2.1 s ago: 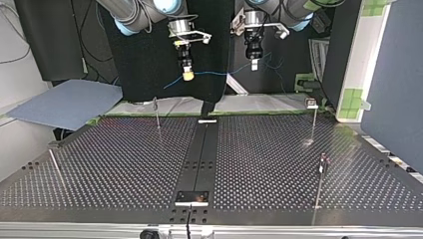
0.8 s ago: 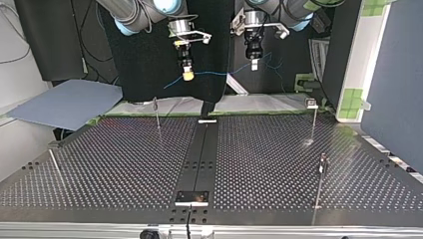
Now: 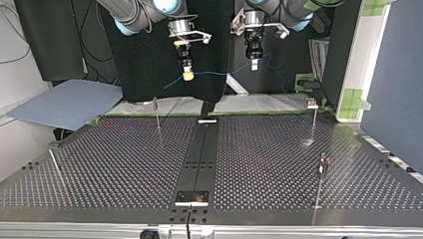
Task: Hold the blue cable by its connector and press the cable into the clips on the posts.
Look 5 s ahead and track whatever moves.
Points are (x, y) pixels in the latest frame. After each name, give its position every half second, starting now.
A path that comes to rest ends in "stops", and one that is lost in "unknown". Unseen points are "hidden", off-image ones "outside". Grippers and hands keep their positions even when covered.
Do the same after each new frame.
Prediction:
blue cable: (238, 71) (238, 71) (238, 71) (238, 71) (238, 71) (239, 71) (241, 71) (244, 73) (246, 74) (249, 78) (252, 81)
robot's left gripper: (255, 69) (255, 69) (255, 69) (255, 69) (254, 69) (254, 67) (254, 61) (254, 61) (258, 64) (264, 72) (279, 79)
robot's right gripper: (189, 76) (189, 76) (189, 76) (189, 76) (189, 76) (190, 76) (208, 68) (218, 52) (216, 58) (218, 68) (211, 72)

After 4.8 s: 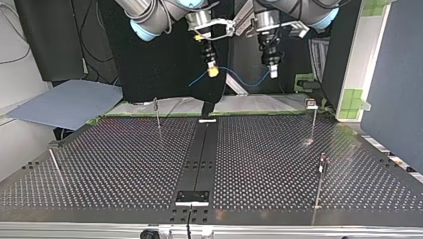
blue cable: (250, 82) (254, 79) (259, 81) (262, 93) (265, 105) (270, 121) (276, 131) (280, 135) (281, 140) (280, 142) (277, 143)
robot's left gripper: (274, 76) (286, 83) (295, 87) (305, 98) (321, 112) (329, 132) (345, 148) (358, 156) (355, 163) (351, 170) (346, 172)
robot's right gripper: (214, 70) (211, 75) (214, 79) (213, 83) (207, 98) (208, 115) (216, 125) (216, 129) (214, 131) (213, 133) (205, 137)

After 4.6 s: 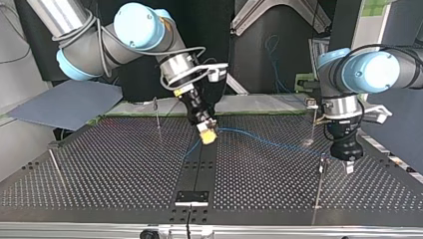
blue cable: (280, 142) (276, 144) (272, 145) (270, 158) (271, 158) (272, 159) (273, 160) stops
robot's left gripper: (350, 171) (345, 172) (342, 178) (344, 180) (344, 178) (355, 182) (361, 186) (358, 187) (358, 186) (358, 183) (361, 179)
robot's right gripper: (211, 134) (204, 138) (200, 147) (194, 159) (205, 154) (199, 157) (197, 161) (195, 163) (196, 162) (197, 161) (202, 161)

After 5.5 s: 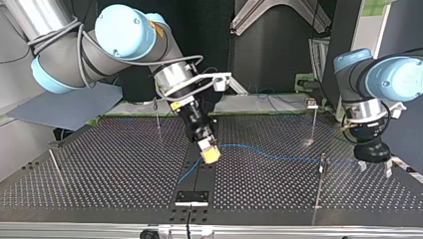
blue cable: (278, 153) (278, 141) (280, 113) (282, 86) (277, 74) (262, 85) (247, 96) (243, 103) (241, 109) stops
robot's left gripper: (377, 172) (372, 150) (367, 140) (368, 132) (370, 126) (356, 134) (349, 140) (347, 142) (349, 146) (337, 149) (337, 148)
robot's right gripper: (213, 152) (220, 131) (230, 112) (258, 83) (283, 56) (244, 86) (230, 104) (222, 114) (217, 121) (213, 123) (213, 123)

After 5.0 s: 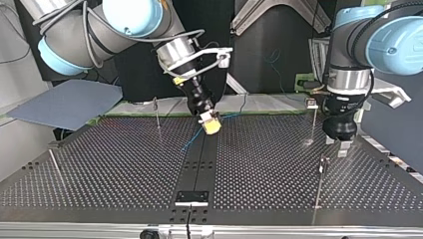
blue cable: (239, 110) (239, 113) (240, 118) (242, 121) (243, 124) (244, 125) (245, 125) (245, 125) (246, 125) (246, 125) (250, 126)
robot's left gripper: (337, 148) (333, 146) (317, 138) (290, 132) (272, 127) (263, 128) (257, 127) (247, 128) (244, 135) (249, 140) (255, 139)
robot's right gripper: (213, 123) (213, 124) (217, 132) (222, 138) (222, 139) (221, 139) (221, 139) (223, 138) stops

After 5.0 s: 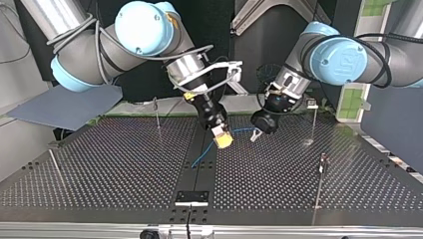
blue cable: (250, 126) (254, 126) (267, 128) (279, 130) (291, 133) (298, 135) (299, 143) (299, 143) (296, 143) (294, 143) (291, 143)
robot's left gripper: (255, 139) (271, 137) (301, 142) (326, 141) (349, 146) (353, 154) (362, 164) (360, 162) (356, 157) (350, 156) (346, 165)
robot's right gripper: (224, 137) (224, 136) (228, 132) (235, 132) (240, 136) (249, 136) (248, 142) (248, 142) (247, 142) (241, 144) (238, 146)

